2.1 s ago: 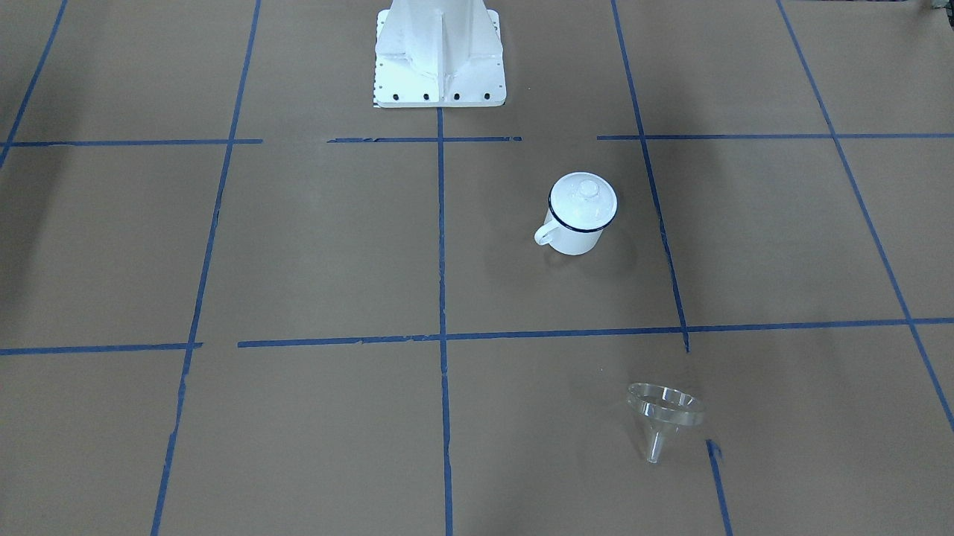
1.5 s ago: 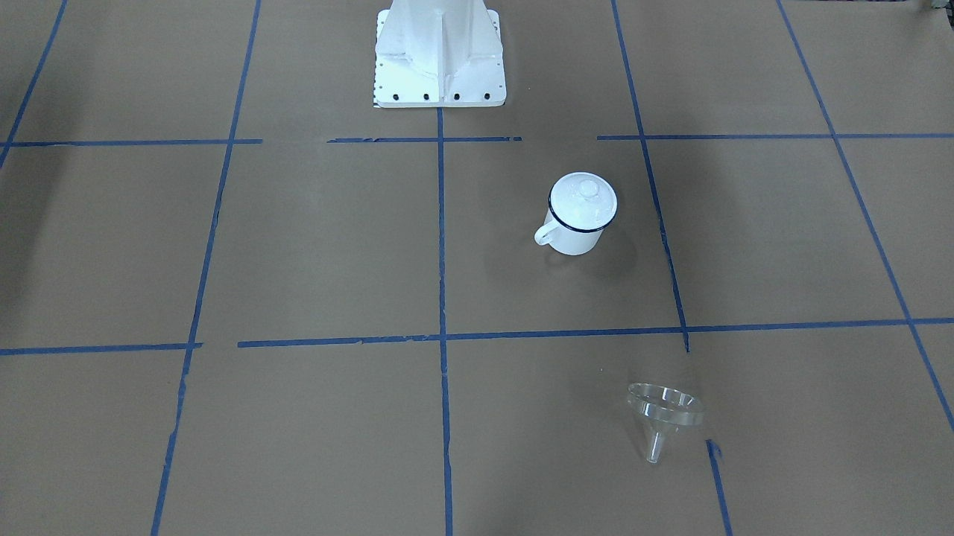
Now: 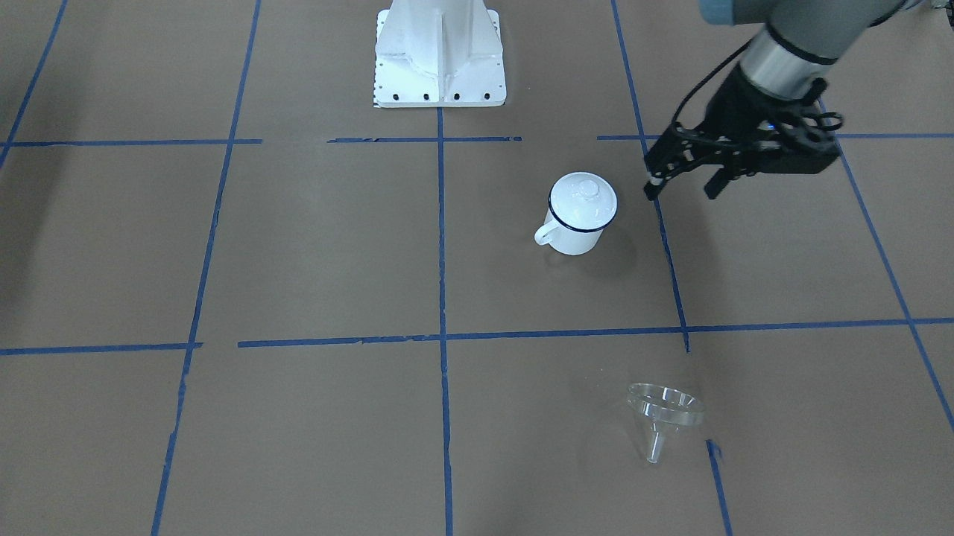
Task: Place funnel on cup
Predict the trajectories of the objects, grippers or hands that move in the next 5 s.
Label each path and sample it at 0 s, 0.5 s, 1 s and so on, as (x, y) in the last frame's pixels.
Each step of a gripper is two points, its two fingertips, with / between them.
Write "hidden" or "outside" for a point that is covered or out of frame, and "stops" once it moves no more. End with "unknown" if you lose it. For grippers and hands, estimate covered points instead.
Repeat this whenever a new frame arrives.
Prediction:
white round lid: (583, 198) (583, 198) (583, 198) (583, 198) (582, 198) (582, 198) (601, 180) (633, 152) (632, 159) (631, 165) (630, 170)
robot's left gripper: (648, 188)/(592, 194) (609, 186)/(557, 197) (612, 187)/(561, 199) (611, 189)/(565, 199) (607, 188)/(565, 197) (593, 191)/(574, 195) (601, 175)/(581, 179) (670, 130)/(649, 130) (675, 161)/(658, 161) (653, 163)/(637, 163) (643, 163)/(626, 163)

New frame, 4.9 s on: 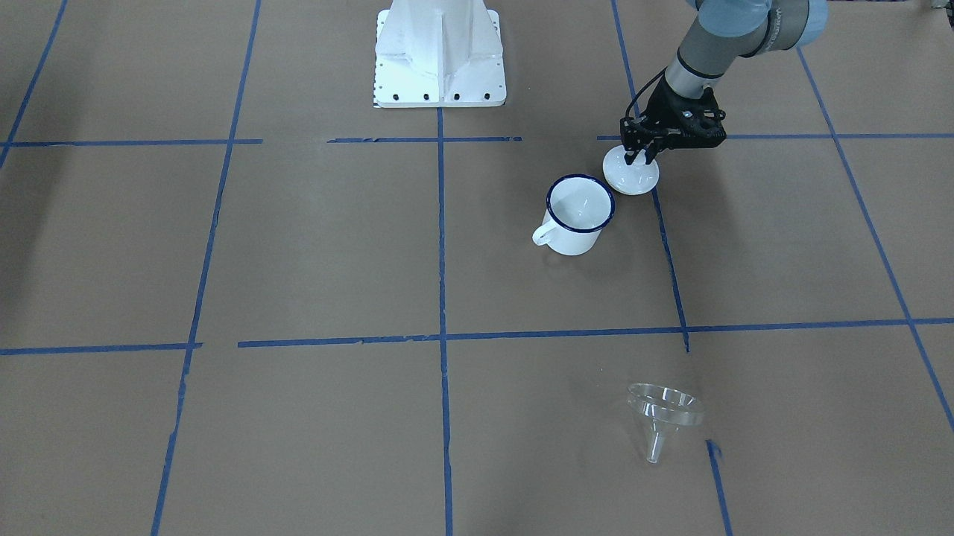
clear funnel: (662, 415) (662, 415) (662, 415) (662, 415) (662, 415) (662, 415) (662, 415) (660, 412) (659, 408) (656, 301) (650, 209)
robot's left gripper: (643, 163)/(627, 163) (656, 161)/(619, 162) (694, 181)/(652, 186) (676, 231)/(654, 249) (659, 335)/(653, 363) (676, 396)/(675, 428) (684, 418)/(684, 447) (673, 435)/(673, 437) (665, 423)/(665, 424) (643, 352)/(643, 354) (648, 188)/(646, 189)

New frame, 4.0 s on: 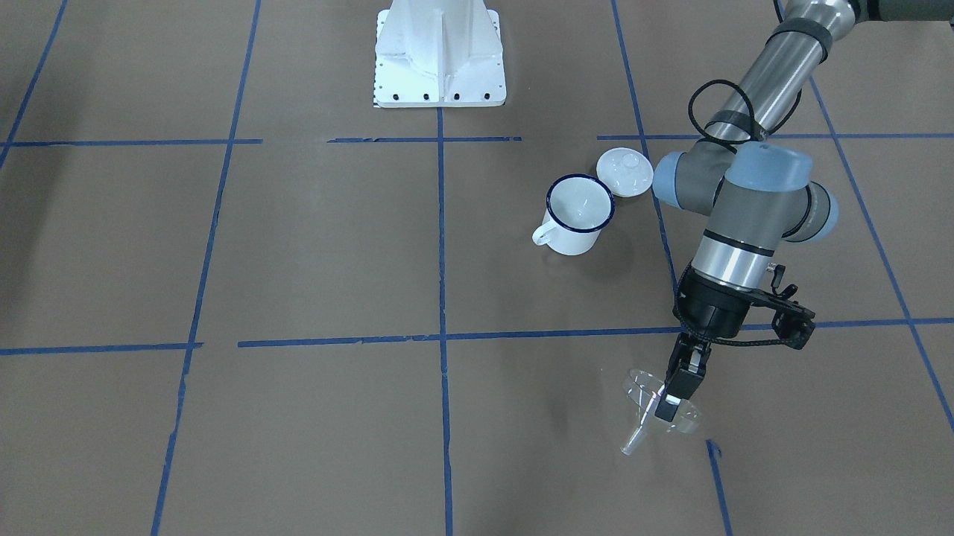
clear funnel: (659, 408) (656, 290) (648, 208) (629, 203) (610, 198) (595, 196) (588, 206) (585, 205) stops
robot's left gripper: (663, 420)/(663, 421) (642, 341)/(641, 342) (646, 175)/(644, 176) (601, 128)/(599, 130) (579, 174)/(578, 175) (570, 216)/(568, 217) (565, 220)/(563, 221) (562, 218)/(560, 219) (557, 212)/(554, 214) (572, 200)/(543, 216) (640, 175)/(586, 185)

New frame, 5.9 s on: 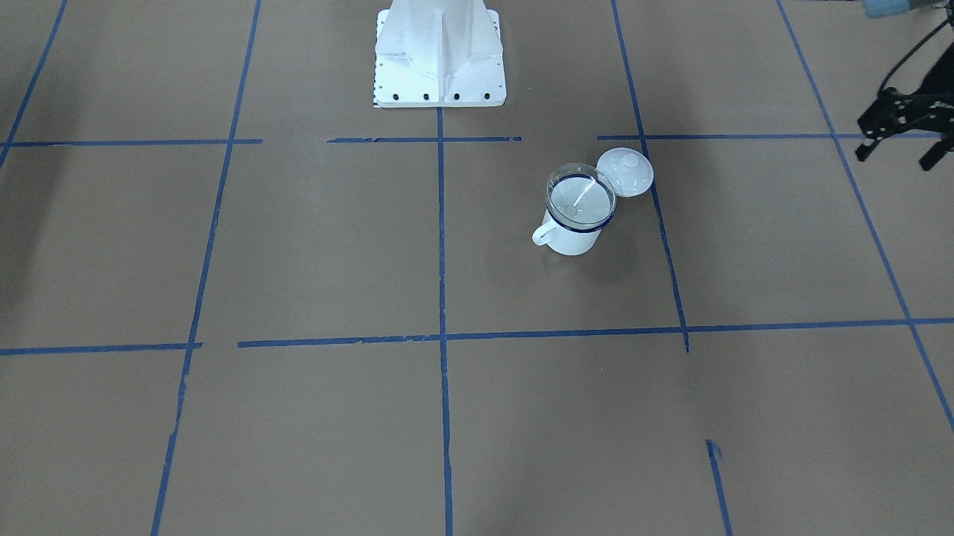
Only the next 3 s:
robot's left gripper: (916, 169)/(856, 160) outside outside outside outside stops

